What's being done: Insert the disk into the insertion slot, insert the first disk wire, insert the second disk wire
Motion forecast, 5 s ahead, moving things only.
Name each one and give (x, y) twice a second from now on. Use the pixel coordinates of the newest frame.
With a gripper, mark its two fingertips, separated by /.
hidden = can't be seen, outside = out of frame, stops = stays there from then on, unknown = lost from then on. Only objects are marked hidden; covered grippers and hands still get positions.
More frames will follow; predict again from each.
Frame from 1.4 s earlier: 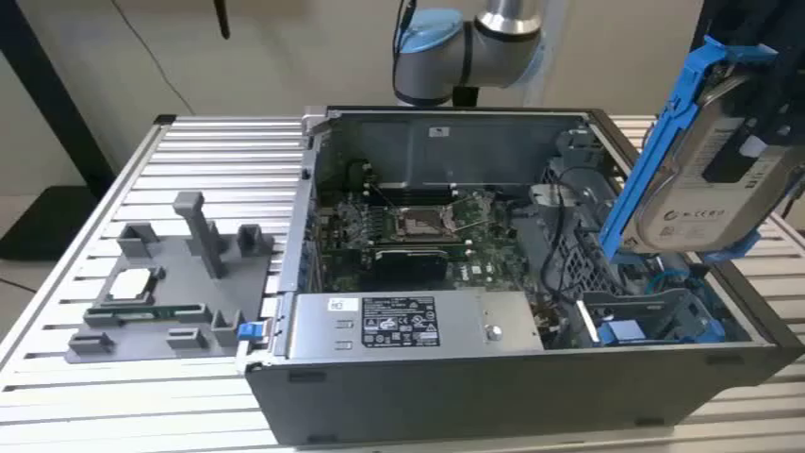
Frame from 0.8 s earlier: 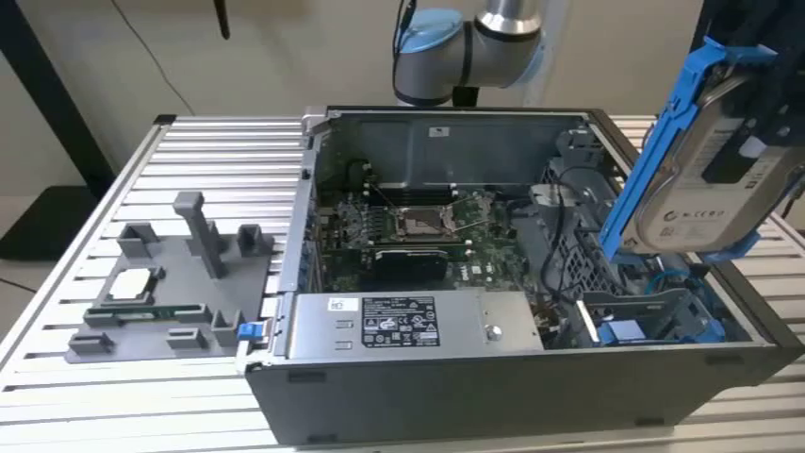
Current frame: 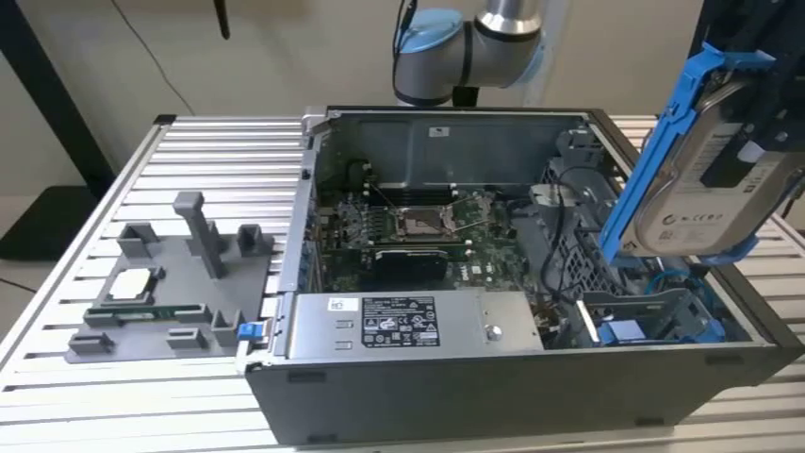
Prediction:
hard disk in blue caddy: (711, 166) (710, 170) (710, 173) (709, 177) (708, 181) (707, 186) (706, 191) (705, 196) (704, 200) (703, 204) (703, 207)
gripper: (699, 181)/(699, 181) (699, 184)/(699, 184) (699, 188)/(699, 188) (699, 191)/(699, 191) (698, 195)/(698, 195) (698, 200)/(698, 200) (697, 205)/(697, 205) (696, 209)/(696, 209) (696, 214)/(696, 214) (696, 218)/(696, 218) (695, 221)/(695, 221)

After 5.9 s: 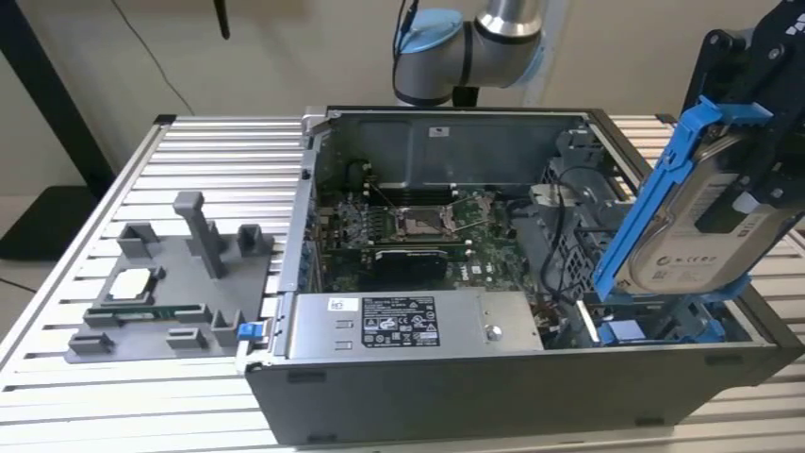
hard disk in blue caddy: (703, 209) (700, 216) (696, 222) (693, 229) (689, 230) (684, 230) (680, 229) (679, 231) (677, 234) stops
gripper: (695, 224)/(695, 224) (694, 228)/(694, 228) (690, 235)/(690, 235) (688, 243)/(688, 243) (685, 243)/(685, 243) (678, 240)/(678, 240) (672, 239)/(672, 239) (672, 241)/(672, 241) stops

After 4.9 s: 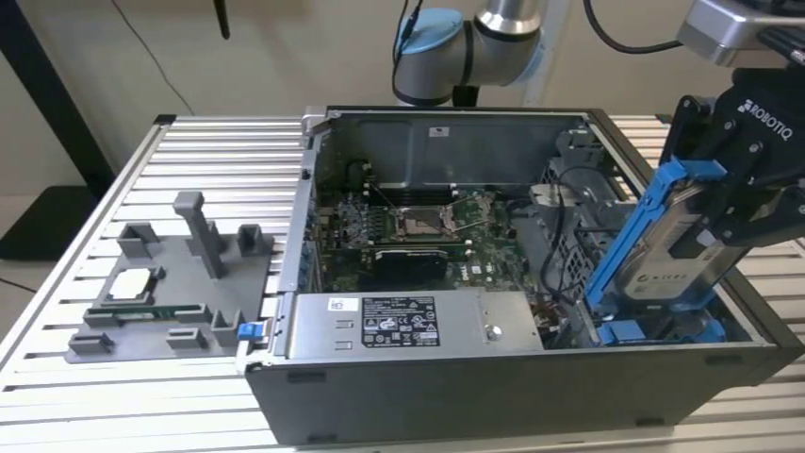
hard disk in blue caddy: (677, 237) (676, 240) (675, 244) (673, 249) (670, 254) (667, 258) (655, 279) (631, 322) stops
gripper: (669, 245)/(669, 245) (669, 247)/(669, 247) (670, 251)/(670, 251) (668, 257)/(668, 257) (665, 259)/(665, 259) (660, 265)/(660, 265) (657, 268)/(657, 268) (644, 223)/(692, 299) (649, 214)/(699, 291) (647, 211)/(698, 287) (638, 205)/(686, 279)

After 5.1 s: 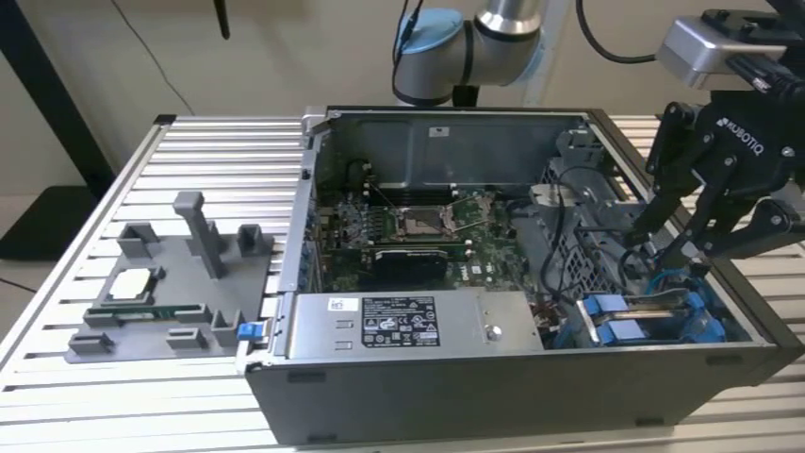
gripper: (637, 203)/(685, 277) (633, 200)/(679, 273) (631, 200)/(678, 272) (631, 201)/(679, 273) (629, 201)/(677, 273) (623, 198)/(668, 269) (622, 201)/(667, 272) (635, 244)/(635, 244) stops

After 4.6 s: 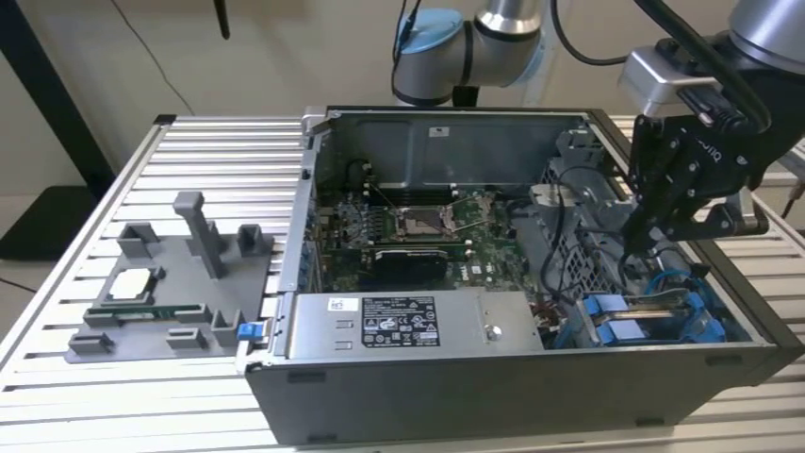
black disk cable: (614, 234) (614, 234) (615, 235) (616, 238) (617, 242) (618, 244) (619, 248) (619, 251) (620, 254) stops
gripper: (634, 241)/(634, 241) (635, 241)/(635, 241) (636, 242)/(636, 242) (639, 246)/(639, 246) (644, 254)/(644, 254) (645, 255)/(645, 255) (647, 261)/(647, 261) (652, 271)/(652, 271) (656, 280)/(656, 280) (656, 285)/(656, 285) (656, 287)/(656, 287)

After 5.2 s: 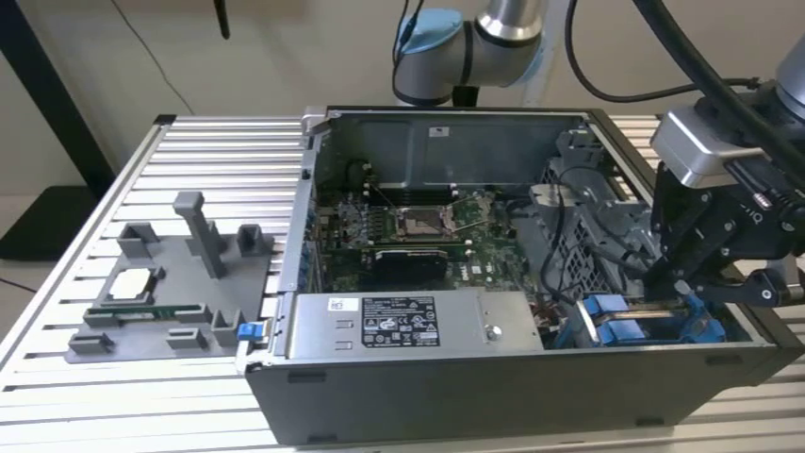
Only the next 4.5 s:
black disk cable: (621, 262) (622, 263) (623, 266) (627, 266) (632, 264) (633, 263) (634, 261) (634, 257) stops
gripper: (656, 287)/(656, 287) (656, 289)/(656, 289) (656, 295)/(656, 295) (659, 298)/(659, 298) (668, 299)/(668, 299) (671, 298)/(671, 298) (667, 292)/(667, 292) (663, 281)/(663, 281) (669, 283)/(669, 283) (678, 283)/(678, 283)

